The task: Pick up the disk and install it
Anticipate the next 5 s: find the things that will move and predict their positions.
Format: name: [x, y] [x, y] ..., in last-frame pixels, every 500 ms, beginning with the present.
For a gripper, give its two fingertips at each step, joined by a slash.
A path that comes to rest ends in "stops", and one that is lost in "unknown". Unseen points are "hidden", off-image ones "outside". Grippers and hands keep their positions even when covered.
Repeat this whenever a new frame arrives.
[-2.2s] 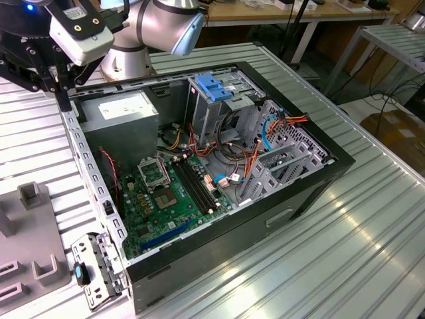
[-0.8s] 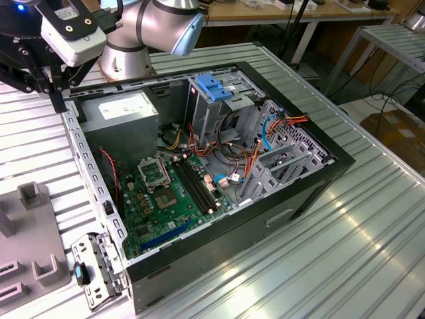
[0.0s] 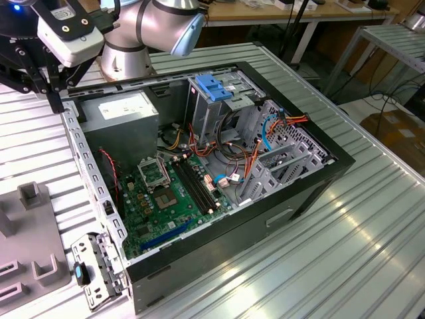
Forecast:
gripper: [60, 113]/[60, 113] [58, 113]/[58, 113] [56, 114]/[56, 114] [54, 114]/[54, 114] [52, 114]/[52, 115] [51, 115]/[50, 115] [49, 115]/[48, 115] [47, 116]/[46, 116] [45, 116]/[45, 116] [43, 117]/[42, 117] [29, 119]/[28, 120]

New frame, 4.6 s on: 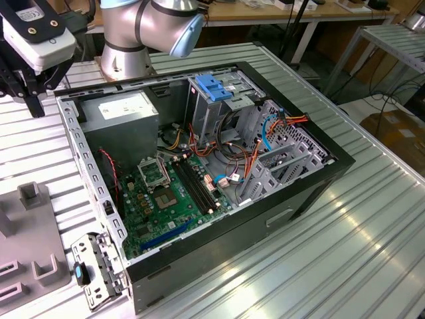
gripper: [41, 117]/[40, 117] [29, 120]/[28, 120] [27, 120]/[26, 120] [25, 120]/[24, 120] [22, 121]/[22, 121] [16, 122]/[16, 122] [11, 123]/[11, 123] [8, 124]/[8, 124] [8, 124]/[7, 124] [2, 125]/[2, 125] outside

